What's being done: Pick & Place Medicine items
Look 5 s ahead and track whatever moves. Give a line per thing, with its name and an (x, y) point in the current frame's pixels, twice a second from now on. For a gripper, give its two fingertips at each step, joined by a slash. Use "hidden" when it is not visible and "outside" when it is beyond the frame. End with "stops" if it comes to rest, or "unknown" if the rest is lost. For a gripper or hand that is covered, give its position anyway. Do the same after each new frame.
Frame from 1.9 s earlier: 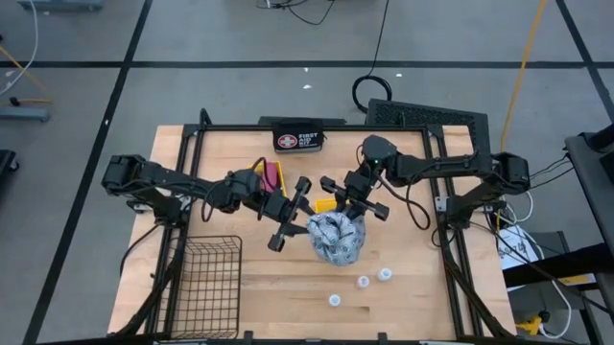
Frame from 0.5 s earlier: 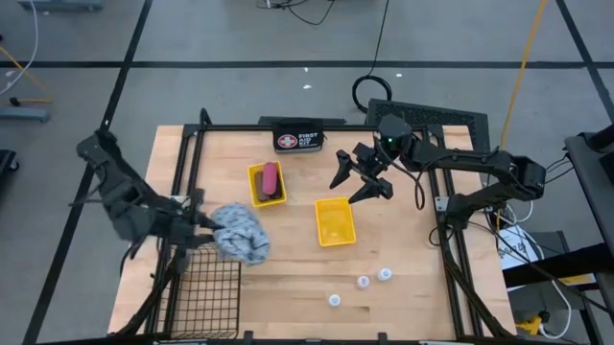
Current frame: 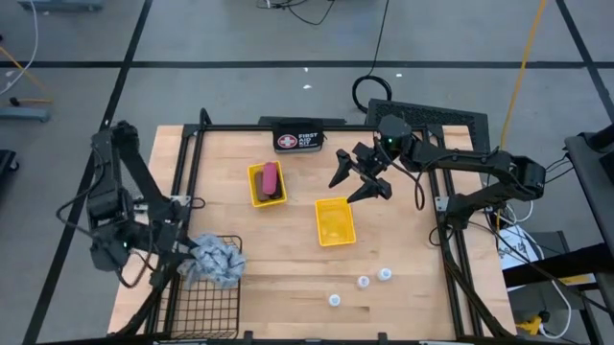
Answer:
blue patterned cloth: (213, 261) (210, 265) (209, 270) (208, 275) (212, 281) (220, 288) (222, 293) (221, 293) (218, 294) (212, 294) (207, 294)
black wire basket: (201, 287) (201, 287) (202, 285) (203, 283) (207, 284) (213, 285) (215, 286) (215, 286) (214, 286) (208, 285) (202, 285)
robot's left gripper: (208, 253)/(206, 256) (205, 272)/(203, 275) (204, 287)/(203, 291) (207, 282)/(206, 291) (216, 284)/(215, 296) (219, 277)/(219, 291) (215, 289)/(210, 305) (229, 278)/(226, 294) (232, 304)/(234, 317) (216, 308)/(222, 318) (208, 305)/(215, 315)

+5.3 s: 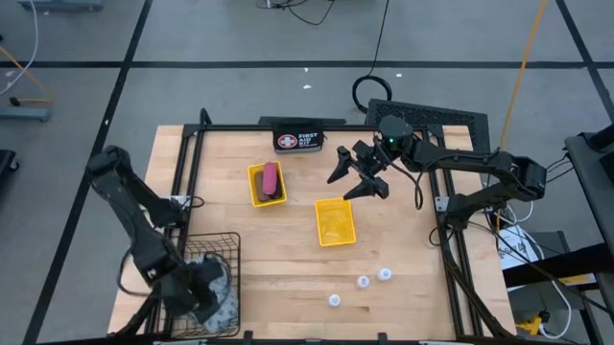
robot's left gripper: (213, 299)/(219, 309) (228, 230)/(226, 246) (237, 204)/(234, 219) (229, 187)/(226, 202) (232, 178)/(231, 191) stops
robot's right gripper: (342, 196)/(328, 181) (392, 233)/(370, 214) (404, 242)/(388, 222) (388, 260)/(379, 241) (414, 258)/(413, 246) (406, 269)/(404, 258) (397, 271)/(393, 255) (400, 279)/(393, 263) (391, 283)/(383, 268) (387, 279)/(381, 267) (382, 279)/(377, 271)

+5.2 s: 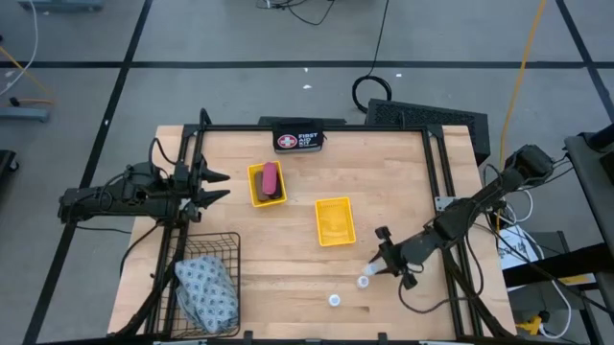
small white medicine bottle: (373, 267) (346, 231) (328, 211) stops
robot's right gripper: (374, 273)/(370, 265) (350, 234)/(348, 225) (327, 214)/(326, 206) (324, 216)/(324, 208) (323, 215)/(323, 207) (322, 215)/(321, 204) (323, 220)/(322, 207) (340, 276)/(332, 254) (362, 282)/(356, 262) (367, 292)/(361, 274) (366, 293)/(360, 277)

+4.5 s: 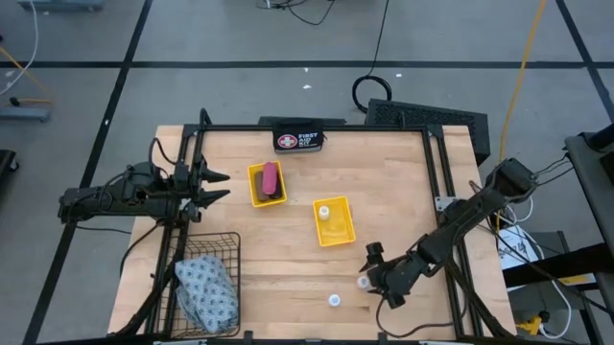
small white medicine bottle: (363, 282) (363, 282) (363, 282) (352, 255) (345, 225) (342, 212) stops
robot's right gripper: (367, 292)/(361, 274) (366, 293)/(360, 277) (363, 288)/(359, 278) (351, 271)/(348, 261) (341, 225)/(341, 216) (338, 214)/(338, 206) (336, 217)/(336, 209) (336, 218)/(336, 209) (336, 217)/(336, 209) (336, 219)/(336, 206) (333, 238)/(331, 222)

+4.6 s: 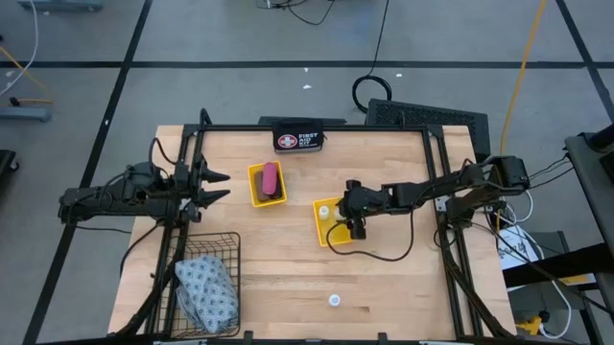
small white medicine bottle: (334, 300) hidden hidden hidden hidden hidden hidden (330, 241) (335, 225) (338, 227) (339, 229)
robot's right gripper: (336, 220)/(335, 205) (333, 252)/(329, 234) (339, 302)/(329, 284) (337, 309)/(328, 292) (338, 305)/(330, 291) (338, 306)/(332, 297) (331, 295)/(327, 286) (334, 236)/(334, 227) (334, 228)/(334, 219) (338, 226)/(338, 218) (340, 230)/(339, 222)

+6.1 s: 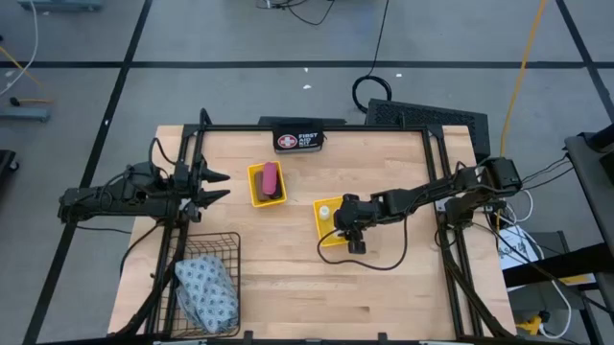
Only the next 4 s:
robot's left gripper: (231, 178)/(231, 191) (231, 178)/(231, 191) (231, 178)/(231, 191) (231, 178)/(231, 191) (231, 178)/(231, 191) (231, 178)/(231, 191) (231, 177)/(231, 191) (245, 188)/(244, 201) (235, 189)/(234, 202)
robot's right gripper: (339, 234)/(338, 225) (339, 236)/(338, 222) (368, 222)/(367, 206) (409, 182)/(412, 166) (399, 182)/(404, 168) (394, 187)/(398, 173) (389, 189)/(393, 176) stops

